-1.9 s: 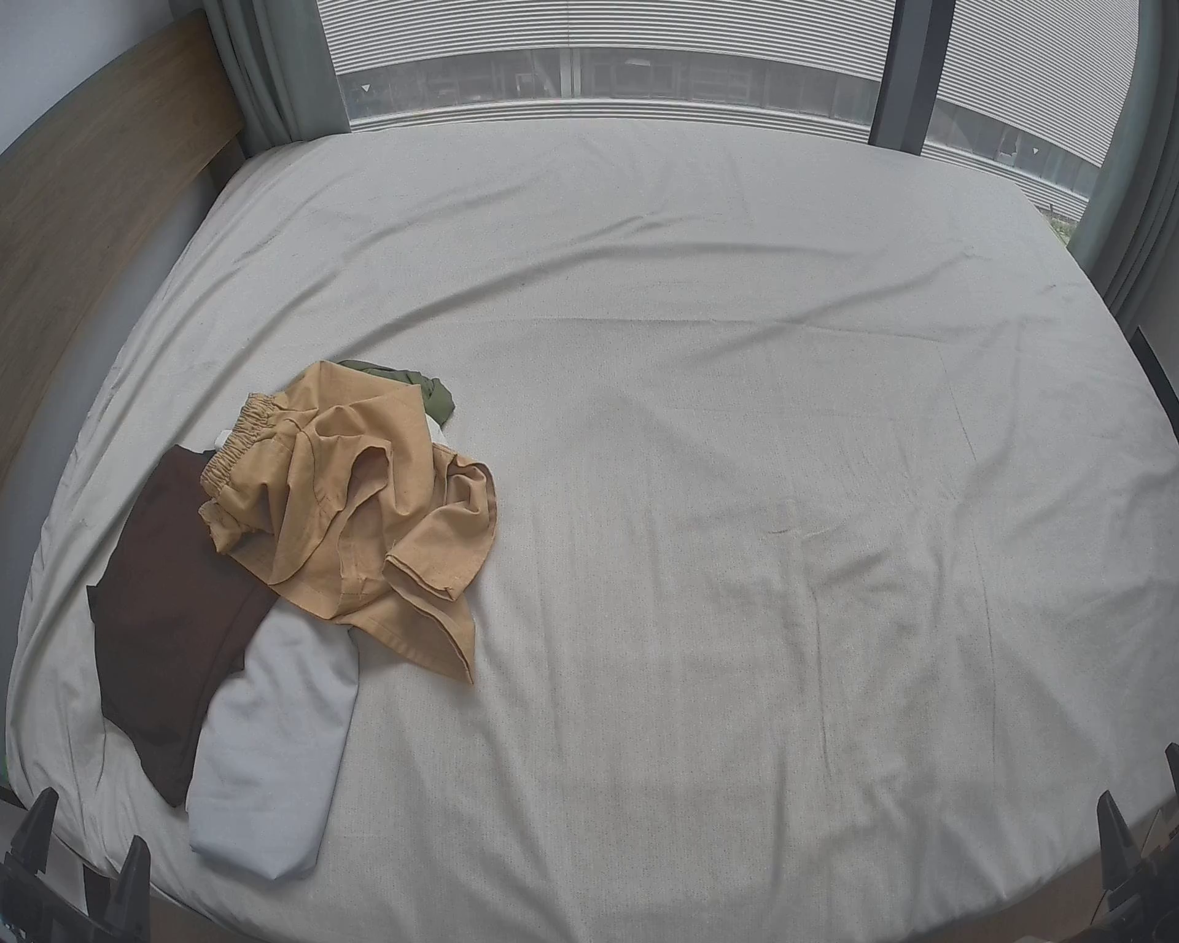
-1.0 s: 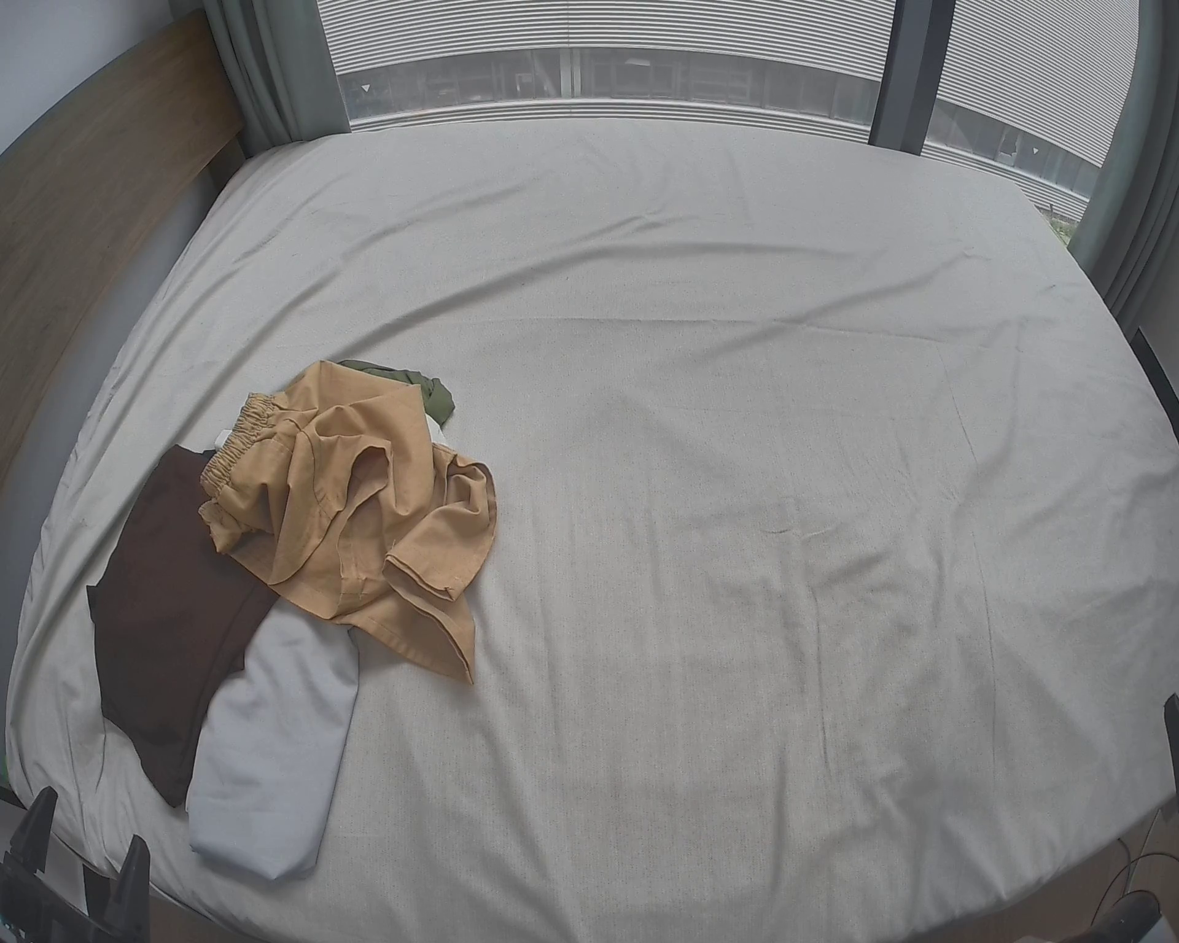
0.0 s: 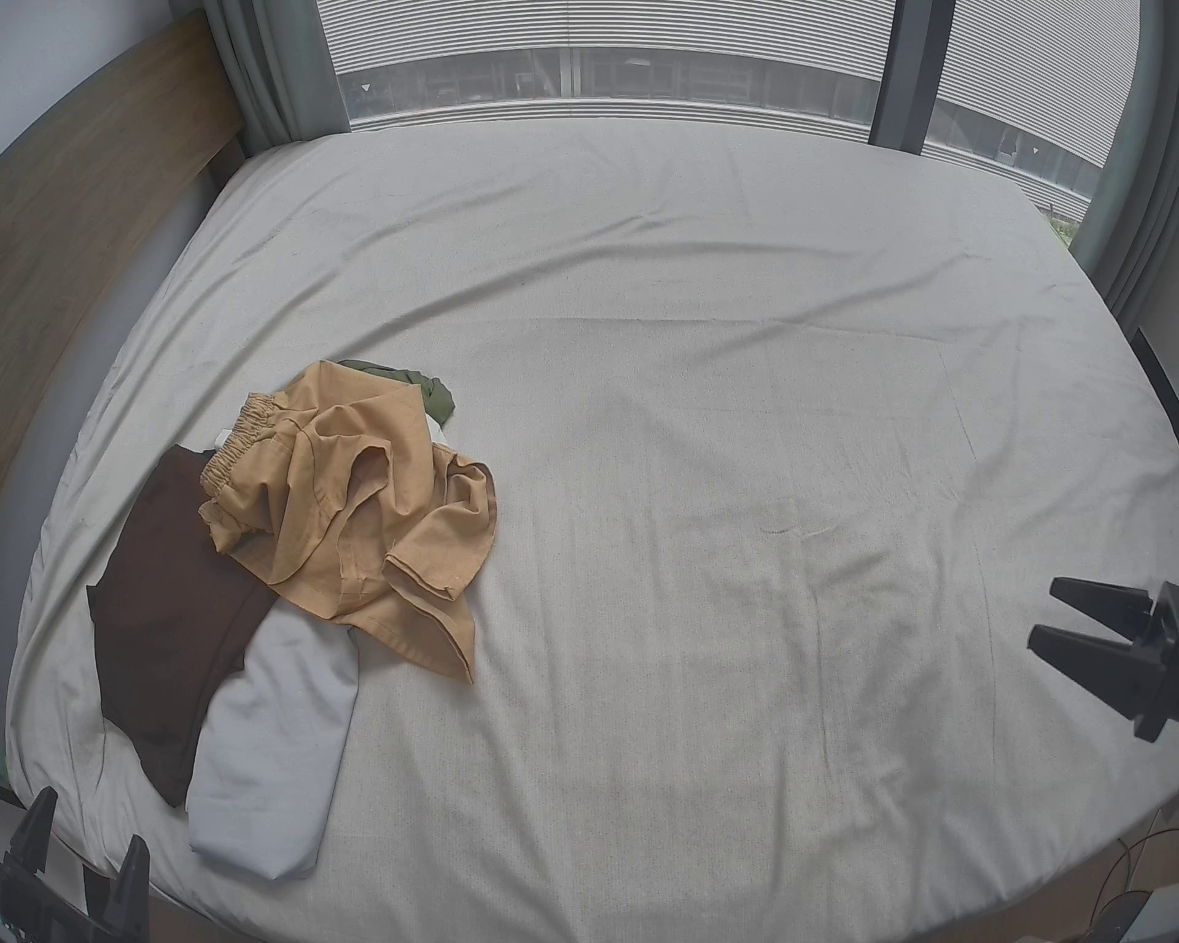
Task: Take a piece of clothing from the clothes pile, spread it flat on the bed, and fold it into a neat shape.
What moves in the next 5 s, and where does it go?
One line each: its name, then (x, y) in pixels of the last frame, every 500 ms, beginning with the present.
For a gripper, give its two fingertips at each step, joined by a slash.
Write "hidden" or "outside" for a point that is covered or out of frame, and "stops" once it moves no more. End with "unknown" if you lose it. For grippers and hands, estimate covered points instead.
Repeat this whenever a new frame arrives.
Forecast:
tan drawstring shorts: (357, 508) (357, 508) (357, 508) (357, 508) (357, 508) (357, 508) (357, 508) (357, 508) (360, 511) (369, 521) (383, 536)
robot's right gripper: (1033, 614)/(1053, 570) (864, 572)/(913, 538) (723, 586)/(792, 552) (601, 575)/(686, 545) (516, 614)/(603, 581) (455, 628)/(541, 597) (421, 664)/(503, 633) (422, 660)/(480, 640) (465, 656)/(469, 655) (496, 677)/(500, 675) (514, 693)/(518, 692)

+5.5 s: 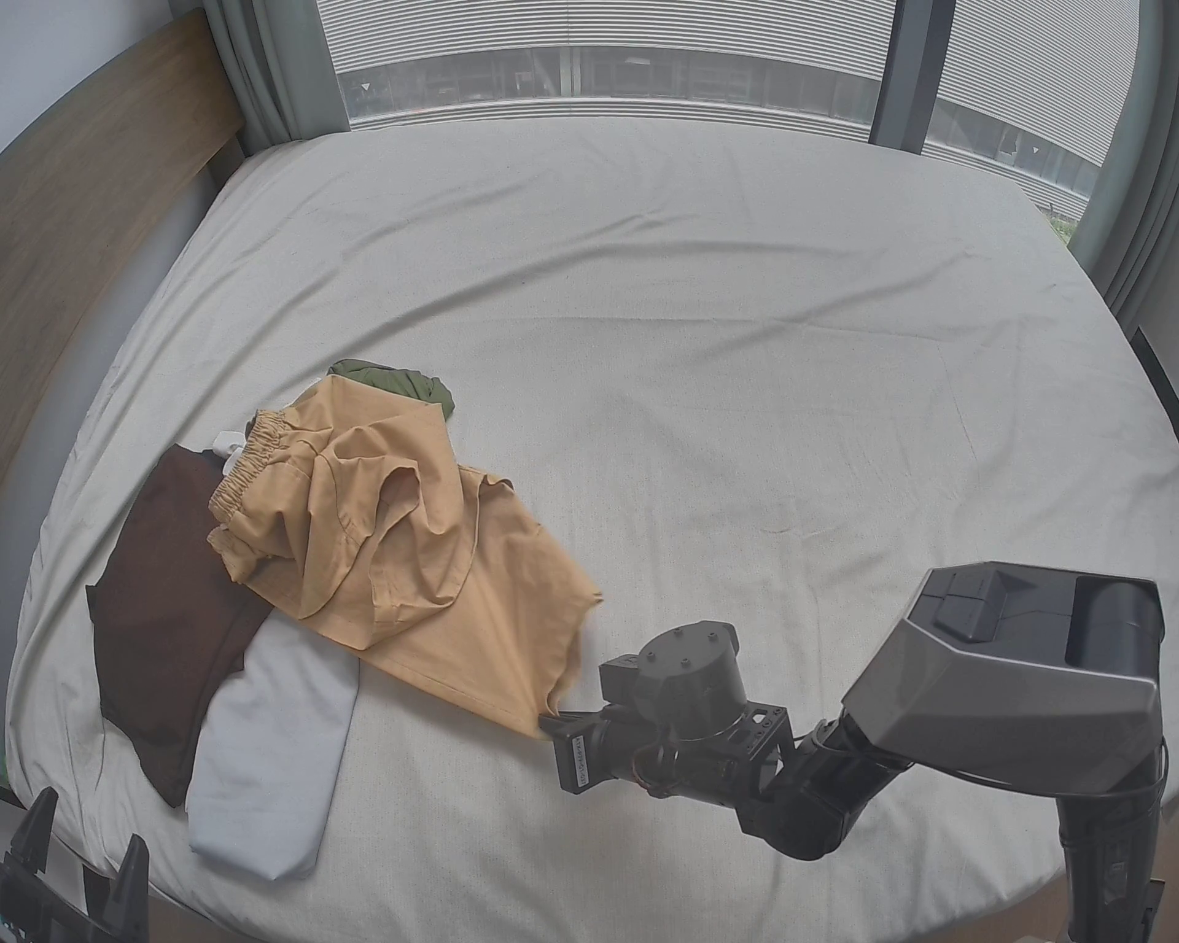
tan drawstring shorts: (396, 551) (418, 574) (441, 599) (468, 629) (502, 660) (535, 690) (567, 709) (601, 725) (625, 737) (634, 742) (634, 742)
robot's right gripper: (543, 714)/(547, 712) (584, 735)/(588, 733) (618, 762)/(622, 760) (667, 812)/(670, 810) (726, 842)/(730, 840) (787, 825)/(791, 823) (824, 816)/(827, 814) (870, 817)/(874, 815) (890, 813)/(894, 812) (898, 828)/(904, 826) (857, 783)/(926, 754)

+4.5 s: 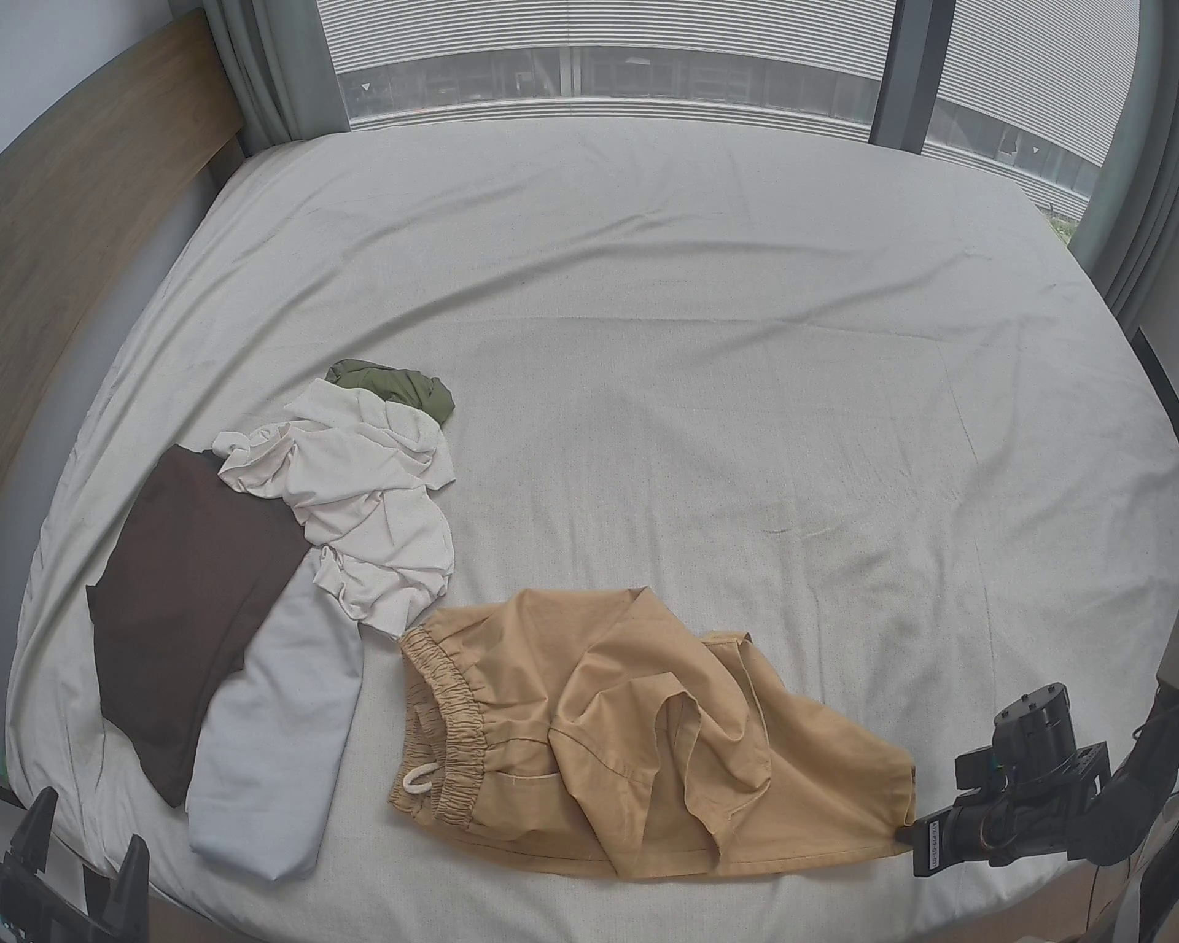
robot's left gripper: (54, 789)/(136, 837) (53, 788)/(137, 838) (54, 788)/(137, 838) (34, 769)/(116, 825) (30, 602)/(87, 654) (243, 616)/(311, 661) (301, 700)/(368, 744) (353, 733)/(417, 772) (407, 737)/(474, 780) (443, 742)/(510, 774) (478, 753)/(547, 778)
robot's right gripper: (898, 828)/(904, 826) (857, 783)/(926, 754) (810, 726)/(877, 683) (799, 690)/(863, 647) (798, 693)/(861, 650) (789, 679)/(844, 643) (801, 666)/(855, 637) (803, 663)/(858, 636) (801, 638)/(856, 610) (803, 621)/(857, 596) (801, 627)/(855, 601)

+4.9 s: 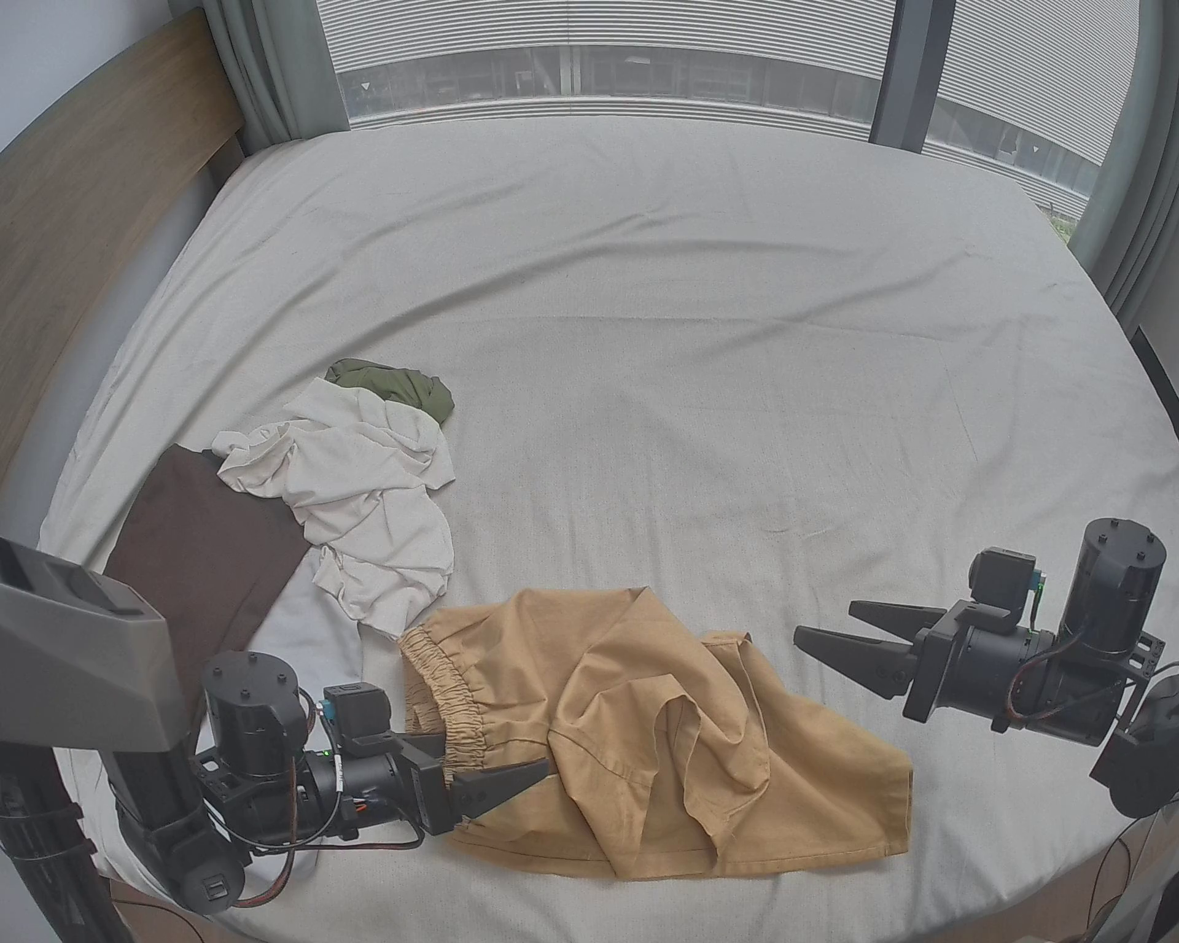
robot's left gripper: (476, 739)/(545, 768) (487, 749)/(557, 767) (517, 751)/(521, 752) (525, 716)/(529, 718) (534, 640)/(538, 642) (535, 606)/(539, 608) (537, 616)/(542, 618) (539, 635)/(543, 637) stops
robot's right gripper: (801, 626)/(855, 600) (801, 628)/(855, 602) (801, 627)/(856, 601) (797, 630)/(852, 603) (795, 633)/(850, 606) (787, 645)/(843, 617) (741, 716)/(801, 680) (697, 724)/(764, 688) (657, 734)/(728, 697) (640, 704)/(714, 671) (641, 683)/(715, 655)

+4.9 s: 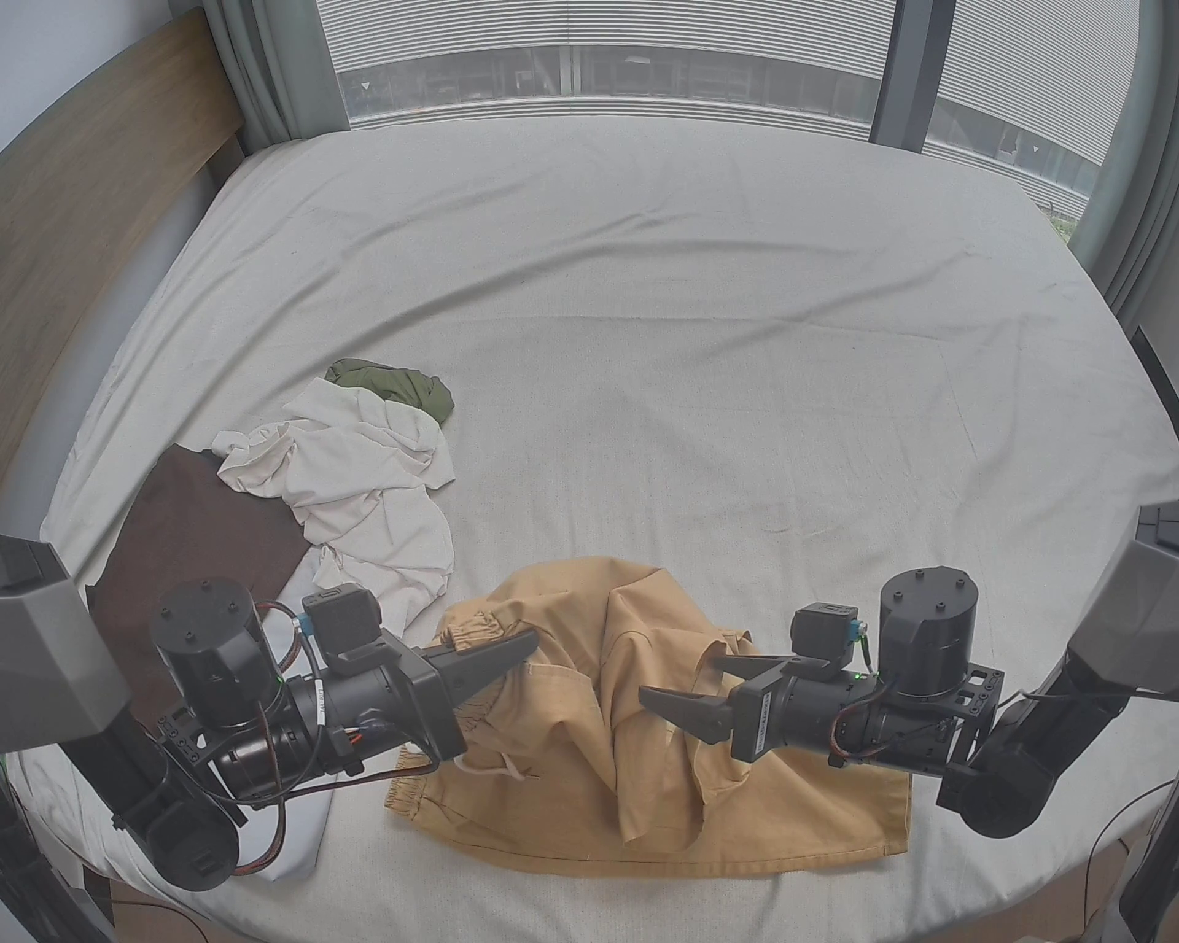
robot's left gripper: (529, 635)/(534, 637) (528, 631)/(533, 633) (524, 627)/(528, 629) (516, 621)/(520, 623) (516, 621)/(520, 623) (516, 621)/(520, 623) (515, 618)/(519, 620) stops
robot's right gripper: (643, 685)/(717, 655) (669, 667)/(680, 664) (682, 678)/(686, 676) (650, 675)/(724, 654) (660, 614)/(718, 646) (677, 573)/(713, 630) (699, 607)/(701, 610) (806, 576)/(808, 578) (804, 597)/(817, 611) (729, 605)/(782, 643) (706, 647)/(751, 669)

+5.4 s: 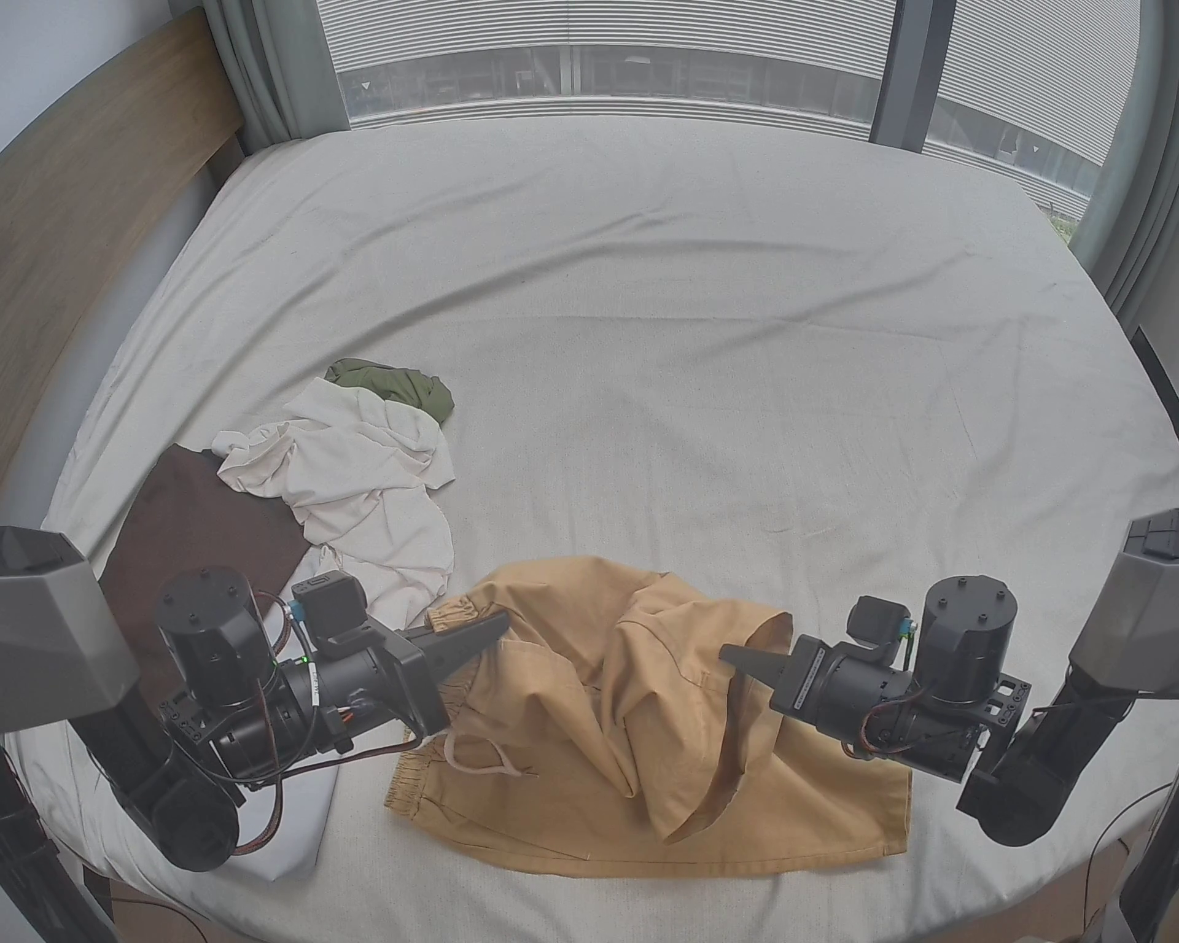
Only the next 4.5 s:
tan drawstring shorts: (632, 726) (632, 726) (630, 728) (630, 728) (630, 728) (628, 728) (632, 716) (648, 676) (654, 668) (657, 660)
robot's left gripper: (499, 614)/(503, 616) (488, 619)/(492, 620) (489, 622)/(493, 623) (489, 621)/(493, 623) (488, 620)/(493, 622) (488, 616)/(492, 618) (483, 574)/(487, 575) (473, 523)/(477, 524) (470, 509)/(474, 510) (463, 503)/(467, 504)
robot's right gripper: (728, 643)/(730, 644) (752, 624)/(754, 625) (691, 647)/(732, 668) (645, 682)/(693, 696) (606, 668)/(655, 679) (615, 668)/(637, 671) (690, 576)/(691, 577) (822, 461)/(822, 462) (854, 442)/(855, 444) (864, 432)/(865, 433)

